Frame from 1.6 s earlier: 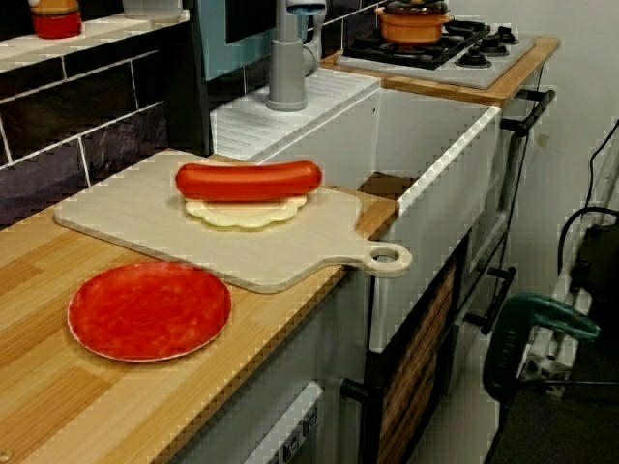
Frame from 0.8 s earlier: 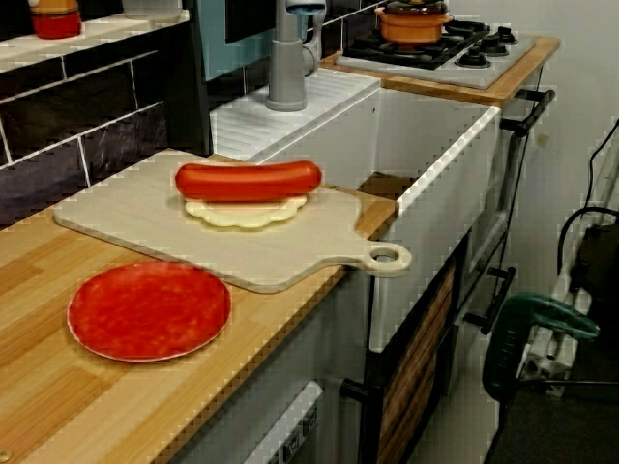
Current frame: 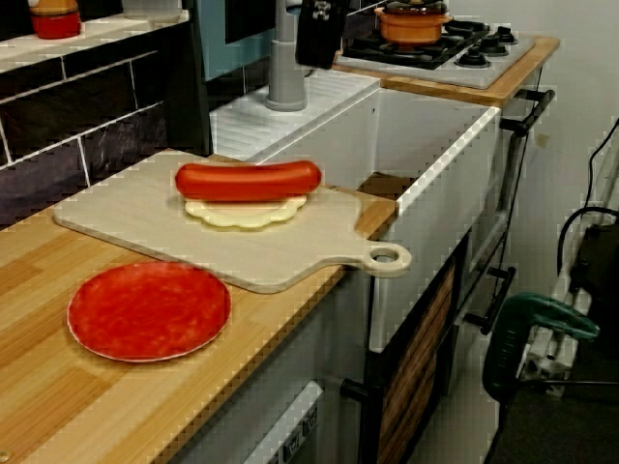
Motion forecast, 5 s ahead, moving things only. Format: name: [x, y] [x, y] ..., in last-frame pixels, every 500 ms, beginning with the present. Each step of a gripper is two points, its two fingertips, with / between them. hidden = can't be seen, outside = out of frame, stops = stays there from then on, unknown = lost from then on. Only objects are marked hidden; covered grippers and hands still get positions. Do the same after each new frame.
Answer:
red toy sausage: [249, 182] [249, 182] [249, 182] [249, 183] [249, 184] [250, 182] [257, 161] [264, 135] [229, 153] [183, 183] [155, 212]
black robot gripper: [313, 65]/[318, 43] [284, 111]/[292, 85] [263, 151]/[272, 121] [255, 179]/[264, 149] [247, 208]/[256, 176] [243, 203]/[250, 183] [247, 182]/[253, 164] [252, 158]/[258, 139] [216, 179]/[224, 158] [170, 211]/[181, 188] [141, 241]/[154, 217]

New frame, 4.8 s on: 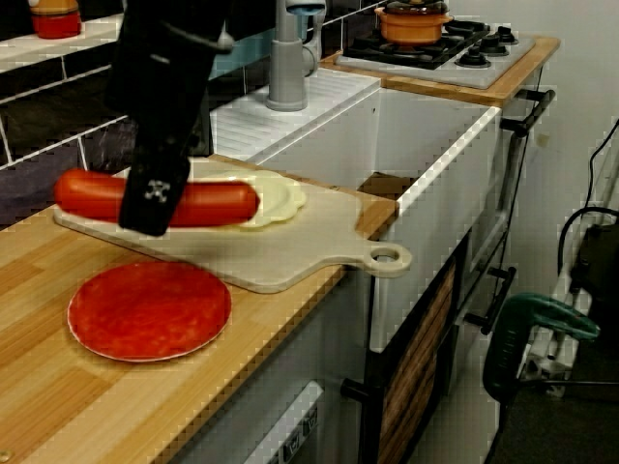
red toy sausage: [156, 201] [153, 230] [151, 258] [150, 279] [150, 295] stops
black robot gripper: [142, 230]/[155, 206] [139, 258]/[152, 233] [136, 286]/[149, 261] [134, 297]/[151, 265] [134, 296]/[156, 255] [162, 255]/[181, 216] [191, 214]/[206, 177] [232, 144]/[243, 113] [260, 101]/[268, 79] [270, 99]/[275, 89] [285, 136]/[289, 128]

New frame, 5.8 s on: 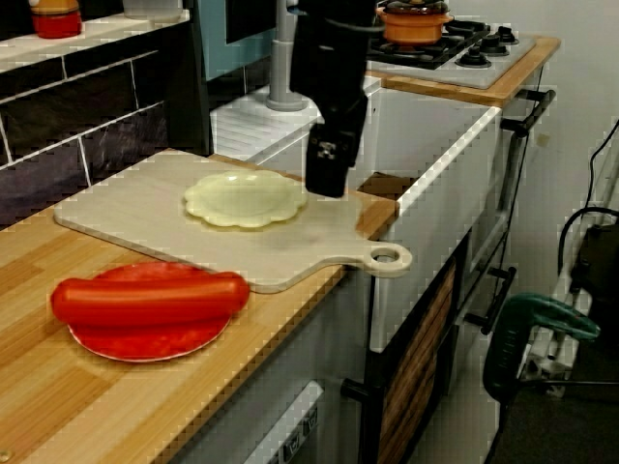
pale yellow scalloped plate: [245, 198] [245, 198] [245, 198] [245, 198] [243, 198] [241, 198] [239, 198] [237, 199] [236, 199] [224, 194] [220, 196]
black robot gripper: [324, 193]/[327, 183] [321, 200]/[324, 190] [317, 207]/[320, 197] [314, 214]/[317, 204] [313, 215]/[316, 206] [312, 215]/[315, 206] [311, 215]/[314, 206] [304, 211]/[306, 202] [292, 205]/[295, 196] [273, 204]/[276, 195] [263, 196]/[266, 188]

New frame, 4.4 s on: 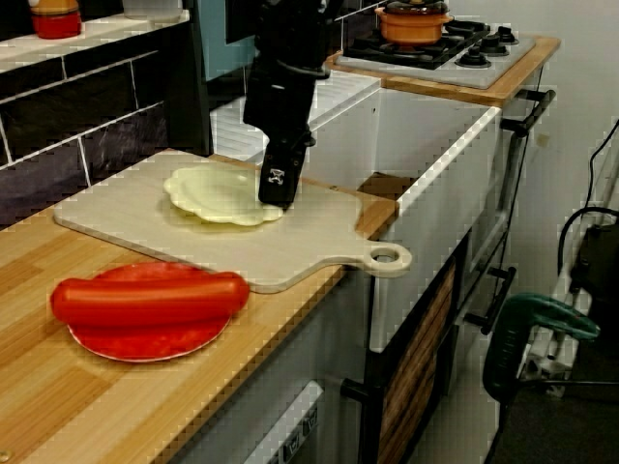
black robot gripper: [275, 205]/[278, 196] [265, 198]/[268, 189] [255, 190]/[259, 183] [243, 186]/[247, 178] [230, 186]/[233, 178] [218, 190]/[222, 183] [207, 194]/[211, 187] [192, 191]/[196, 184] [186, 191]/[191, 181] [193, 195]/[198, 175] [200, 198]/[206, 170]

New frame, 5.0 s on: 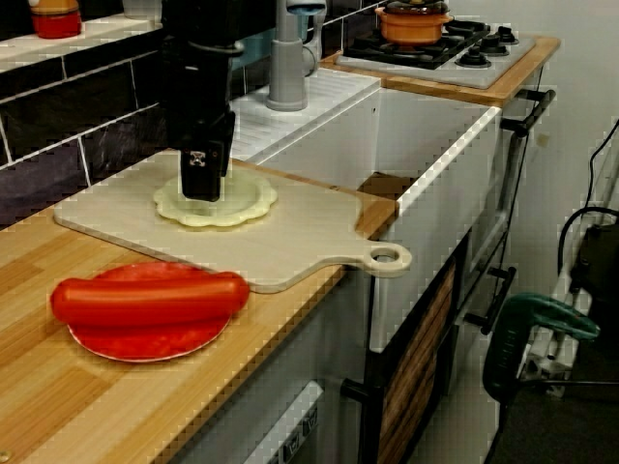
red toy sausage: [149, 300] [149, 300] [149, 300] [149, 300] [149, 300] [149, 300] [145, 299] [141, 297] [136, 296] [145, 269] [163, 224]
black robot gripper: [200, 198]/[206, 170] [201, 211]/[208, 179] [203, 223]/[209, 188] [191, 242]/[199, 203] [171, 265]/[182, 223] [151, 287]/[164, 243] [143, 300]/[155, 260] [138, 310]/[149, 275] [133, 321]/[143, 290] [141, 297]/[149, 270] [158, 252]/[165, 227]

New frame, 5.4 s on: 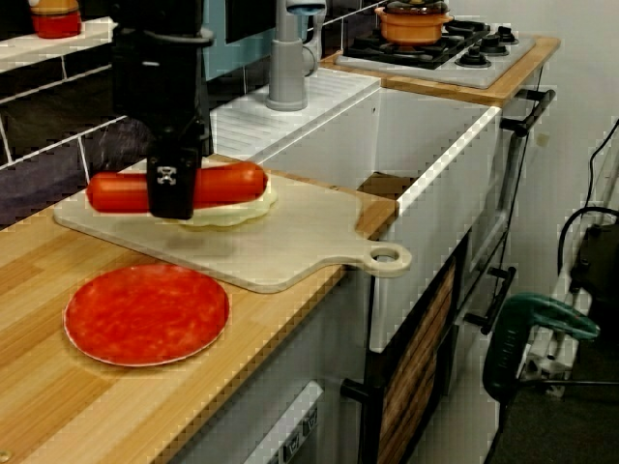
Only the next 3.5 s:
red toy sausage: [177, 188] [198, 172] [211, 164] [213, 170] [216, 175] [215, 215] [214, 254] [214, 294]
black robot gripper: [171, 216]/[177, 193] [192, 197]/[197, 177] [205, 188]/[210, 169] [209, 192]/[213, 173] [212, 196]/[216, 178] [210, 196]/[214, 173] [208, 195]/[211, 168] [205, 194]/[209, 163]

